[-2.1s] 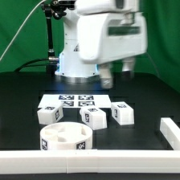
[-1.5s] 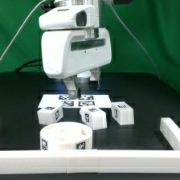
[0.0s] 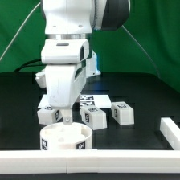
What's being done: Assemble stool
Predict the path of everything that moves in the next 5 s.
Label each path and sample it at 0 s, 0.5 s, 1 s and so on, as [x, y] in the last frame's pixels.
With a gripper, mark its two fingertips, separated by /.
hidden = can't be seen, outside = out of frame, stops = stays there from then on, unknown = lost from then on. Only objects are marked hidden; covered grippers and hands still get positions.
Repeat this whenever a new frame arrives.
round white stool seat: [66, 137] [66, 137] [67, 136] [69, 135] [71, 135] [76, 136] [97, 139] [116, 142] [126, 143] [137, 143] [146, 142]
gripper: [69, 123]/[74, 112] [67, 135]/[72, 122] [67, 136]/[71, 126] [67, 134]/[70, 127] [67, 134]/[70, 127] [68, 134]/[71, 127] [88, 136]/[89, 130] [118, 139]/[119, 132] [119, 139]/[120, 134] [140, 139]/[140, 134] [155, 138]/[155, 133]

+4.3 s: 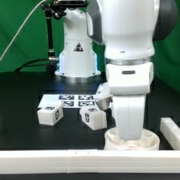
round white stool seat: [132, 143] [143, 143] [148, 142] stops
gripper: [132, 139]/[132, 134] [149, 139]/[149, 134] [156, 138]/[156, 133] [155, 136]/[155, 122] [150, 110]/[155, 98] [141, 105]/[150, 94] [137, 104]/[152, 95] [126, 100]/[152, 96] [123, 101]/[151, 98] [116, 103]/[144, 101] [113, 102]/[141, 100]

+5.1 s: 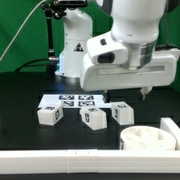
white stool leg with tags: [122, 113] [122, 113] [122, 113] [122, 113] [122, 113] [122, 113] [122, 113] [123, 113] [125, 111] [128, 99] [129, 91]
gripper: [110, 102]/[138, 100] [109, 102]/[136, 100] [109, 105]/[136, 102] [111, 105]/[137, 104] [113, 106]/[139, 104] [115, 110]/[141, 107] [118, 116]/[143, 113] [118, 119]/[141, 115] [123, 117]/[137, 115] [125, 96]/[140, 93] [127, 98]/[142, 95]

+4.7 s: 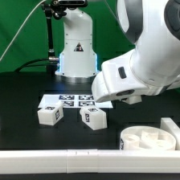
white stool leg with tags: [129, 93] [130, 90] [133, 96] [135, 102] [137, 100] [140, 96] [148, 100] [159, 107] [163, 112] [167, 116] [169, 119]
gripper: [126, 98]/[140, 95] [128, 94]/[144, 91] [131, 97]/[147, 94] [131, 98]/[149, 95] [129, 92]/[148, 88] [132, 89]/[151, 85] [147, 94]/[168, 88] [154, 99]/[174, 93] [167, 106]/outside [162, 110]/outside [165, 112]/outside

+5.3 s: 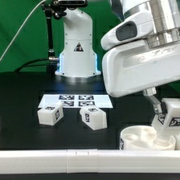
round white stool seat: [147, 141] [145, 140] [144, 140] [143, 140] [142, 140] [142, 140] [140, 140] [136, 140] [134, 141] stops
white stool leg with tags: [170, 120] [169, 122] [168, 122] [166, 123] [165, 123] [165, 123] [163, 123] [158, 123] [156, 123] [158, 124] [158, 124]
gripper: [166, 112]/outside [164, 115]/outside [163, 115]/outside [161, 115]/outside [161, 115]/outside [159, 115]/[178, 109] [157, 115]/[178, 110] [151, 115]/[172, 111] [148, 114]/[169, 110] [144, 110]/[178, 103] [145, 106]/outside

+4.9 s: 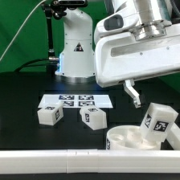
round white stool seat: [134, 141] [134, 141] [134, 141] [134, 141] [134, 141] [134, 141] [134, 141] [134, 141] [134, 141] [142, 141] [144, 141]
white stool leg with tags: [158, 124] [158, 124] [158, 124] [158, 124] [158, 124] [158, 124] [158, 124] [158, 124] [158, 124] [165, 126] [167, 126]
gripper: [145, 105]/outside [145, 106]/outside [140, 101]/[177, 91] [142, 99]/[177, 88] [140, 101]/[173, 94] [139, 101]/[174, 95] [135, 103]/[172, 100] [137, 109]/[174, 107] [141, 111]/[174, 108] [155, 111]/[157, 111] [155, 110]/[155, 110]

